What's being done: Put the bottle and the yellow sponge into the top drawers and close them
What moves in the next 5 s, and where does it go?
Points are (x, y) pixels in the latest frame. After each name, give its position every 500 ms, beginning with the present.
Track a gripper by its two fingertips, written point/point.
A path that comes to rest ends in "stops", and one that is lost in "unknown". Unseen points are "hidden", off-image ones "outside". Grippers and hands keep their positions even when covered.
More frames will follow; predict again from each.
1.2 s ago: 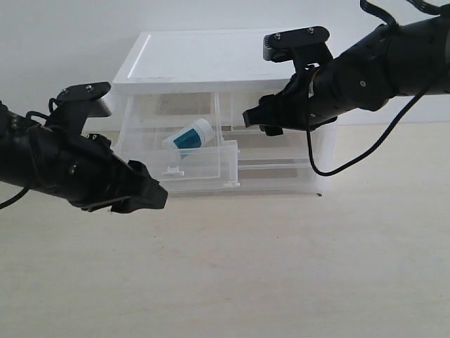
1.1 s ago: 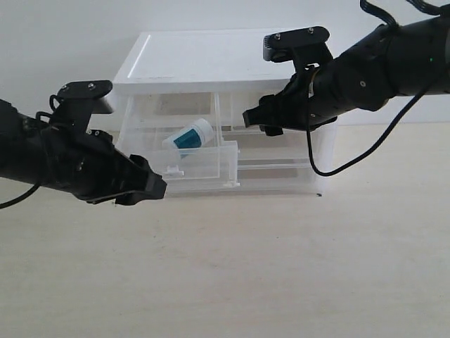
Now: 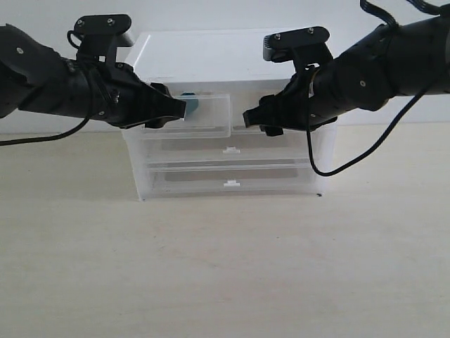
robot's left gripper: (152, 106)/(182, 110) (147, 97)/(174, 102) (79, 134)/(82, 134) (20, 199)/(23, 199) (31, 223)/(34, 223) (14, 208)/(17, 208) outside outside outside stops
robot's right gripper: (262, 124)/(296, 116) (263, 124)/(296, 116) (290, 125)/(291, 125) (318, 120)/(319, 120) (349, 142)/(349, 142) (349, 142)/(349, 142) (349, 142)/(349, 142) (349, 142)/(349, 142) (349, 142)/(349, 142) (349, 142)/(349, 142) (354, 153)/(354, 153)

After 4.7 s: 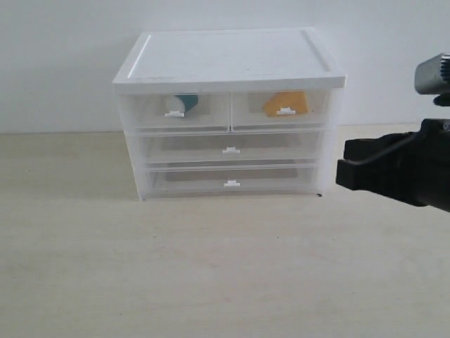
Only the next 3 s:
robot's right gripper: (350, 145)/(350, 145) (405, 125)/(405, 125) outside outside stops

